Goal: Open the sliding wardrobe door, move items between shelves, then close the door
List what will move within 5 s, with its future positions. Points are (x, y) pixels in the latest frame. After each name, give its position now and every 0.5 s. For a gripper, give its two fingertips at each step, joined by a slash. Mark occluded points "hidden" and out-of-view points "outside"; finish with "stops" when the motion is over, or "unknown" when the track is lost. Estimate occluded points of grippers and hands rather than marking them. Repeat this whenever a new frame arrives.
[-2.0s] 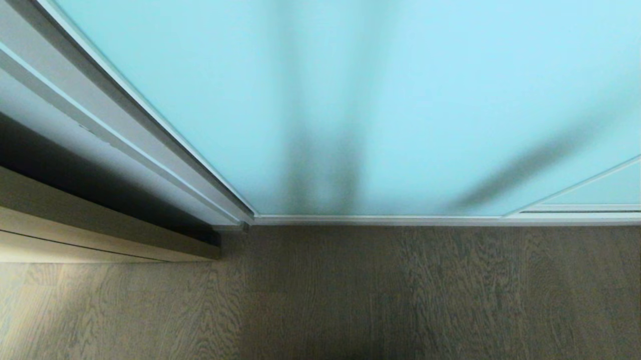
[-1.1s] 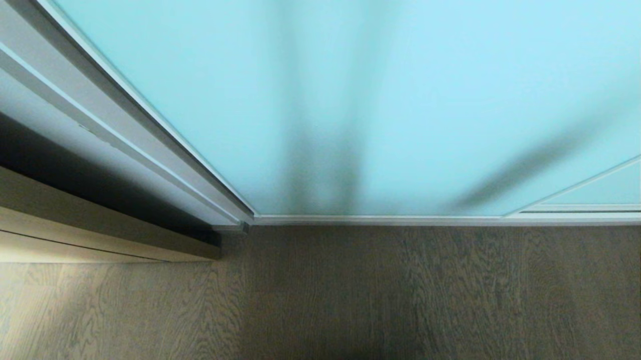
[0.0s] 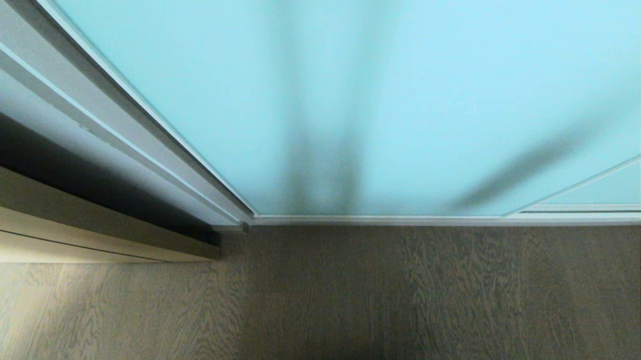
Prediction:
light blue sliding wardrobe door: (373, 96) (373, 96) (373, 96) (373, 96) (373, 96) (373, 96) (373, 96) (373, 96) (374, 96) (380, 97) (397, 98)
robot's left gripper: outside outside outside outside outside outside (2, 43)/(3, 44) (36, 36)/(37, 36) (56, 37)/(57, 37) (74, 35)/(75, 35) (135, 42)/(136, 42)

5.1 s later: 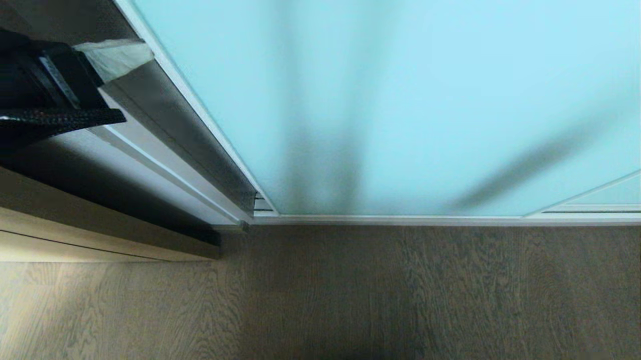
light blue sliding wardrobe door: (403, 99) (452, 104) (502, 108) (540, 124) (561, 141) (571, 157) (575, 169) (582, 177) (586, 181) (588, 186) (589, 187)
robot's left gripper: (160, 47)/(161, 47) (243, 38)/(244, 38) (273, 37)/(275, 37) (337, 43)/(338, 43) (257, 22)/(259, 22) (91, 127)/(92, 127) outside outside outside outside outside

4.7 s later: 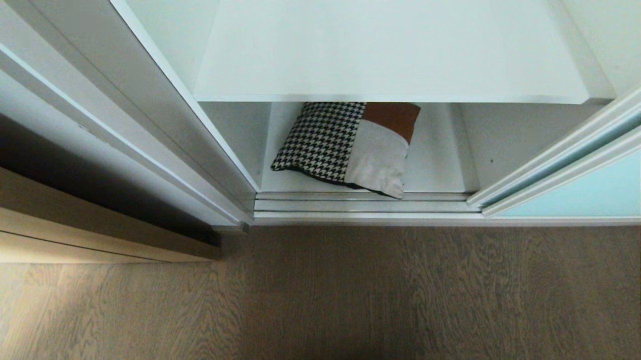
houndstooth patchwork cushion: (350, 139) (350, 139) (350, 139) (350, 139) (350, 137) (351, 129) (353, 112) stops

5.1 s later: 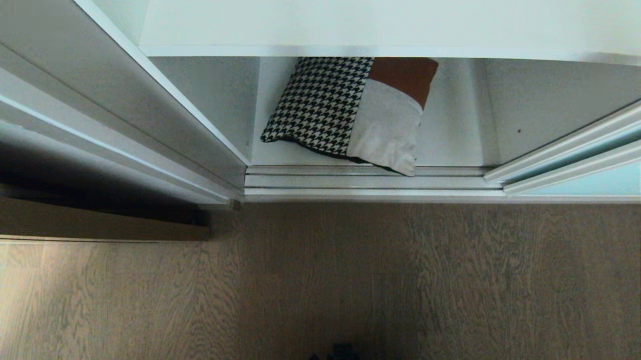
robot's right gripper: outside outside (526, 243)/(526, 244) (470, 240)/(471, 240) (462, 231)/(463, 232) (439, 222)/(440, 222) (428, 218)/(439, 229) (421, 220)/(437, 236) (410, 226)/(430, 240) (407, 202)/(427, 217) (398, 190)/(417, 206)

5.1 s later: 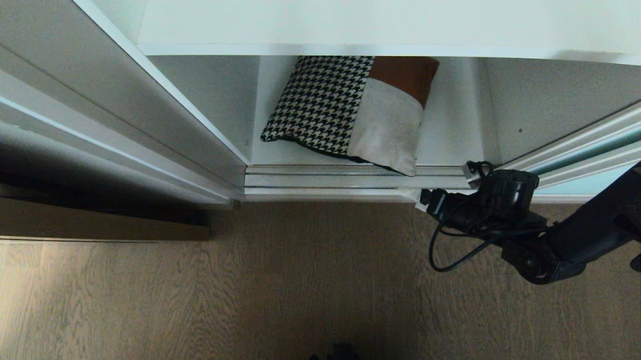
robot's right gripper: (396, 189)/(414, 204) (386, 187)/(404, 202) (378, 182)/(397, 195) (379, 174)/(397, 187) (378, 176)/(395, 189) (373, 177)/(390, 190) (372, 163)/(389, 177) (374, 152)/(391, 166) (378, 148)/(394, 162) (384, 153)/(393, 161) (391, 154)/(391, 155)

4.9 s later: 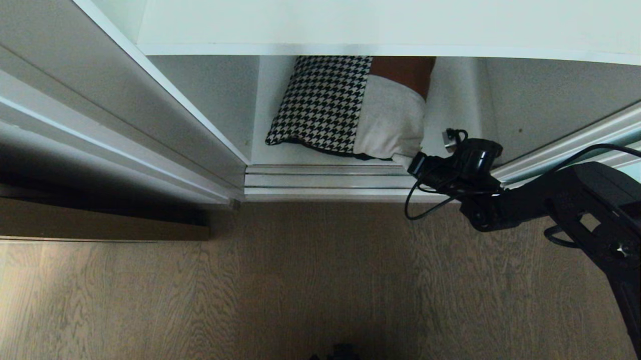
robot's right gripper: (390, 155)/(391, 155) (403, 146)/(403, 147) (427, 147)/(427, 147) (438, 156)/(438, 156) (422, 146)/(431, 157) (416, 137)/(429, 153) (412, 133)/(426, 148) (411, 138)/(427, 153) (412, 131)/(426, 146) (409, 127)/(422, 143) (407, 130)/(416, 140)

